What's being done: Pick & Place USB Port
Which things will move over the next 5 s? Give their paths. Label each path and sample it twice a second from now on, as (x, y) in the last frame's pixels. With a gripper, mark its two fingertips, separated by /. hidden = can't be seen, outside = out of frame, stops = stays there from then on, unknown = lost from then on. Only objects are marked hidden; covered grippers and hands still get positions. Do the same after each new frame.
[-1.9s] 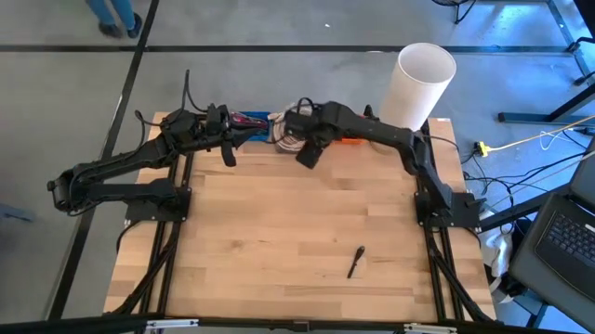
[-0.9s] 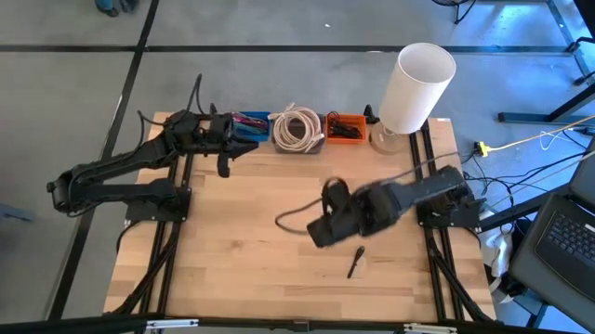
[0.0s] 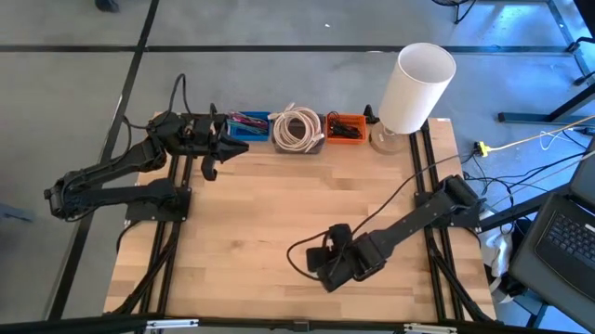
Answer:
robot's right gripper: (322, 256)/(331, 255) (344, 263)/(353, 263) (347, 265)/(355, 266) (346, 263)/(354, 263) (355, 265)/(363, 265) (353, 267)/(358, 267) (333, 259)/(333, 259) (315, 195)/(315, 195) (339, 122)/(339, 122) (348, 118)/(348, 118) (352, 128)/(352, 128)

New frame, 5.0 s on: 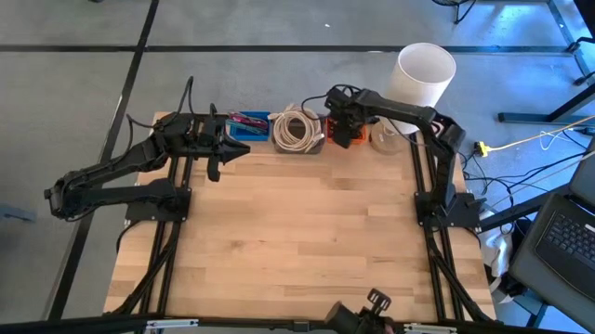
robot's left gripper: (250, 148)/(250, 150) (250, 145)/(250, 147) (250, 145)/(250, 147) (250, 146)/(250, 147) (250, 146)/(250, 147) (250, 146)/(250, 147) (250, 146)/(250, 147) (250, 146)/(250, 147) (250, 146)/(250, 147) (250, 146)/(250, 147) (240, 155)/(239, 156)
robot's right gripper: (352, 128)/(352, 128) (350, 129)/(350, 129) (348, 130)/(352, 125) (341, 118)/(347, 112) (338, 151)/(342, 146) (342, 181)/(342, 181) (366, 188)/(366, 188) (375, 188)/(375, 188) stops

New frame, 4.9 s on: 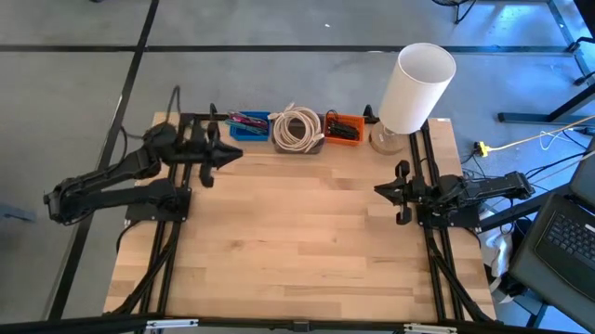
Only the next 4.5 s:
robot's left gripper: (244, 151)/(244, 153) (228, 169)/(228, 171) (232, 178)/(232, 180) (235, 182)/(235, 184) stops

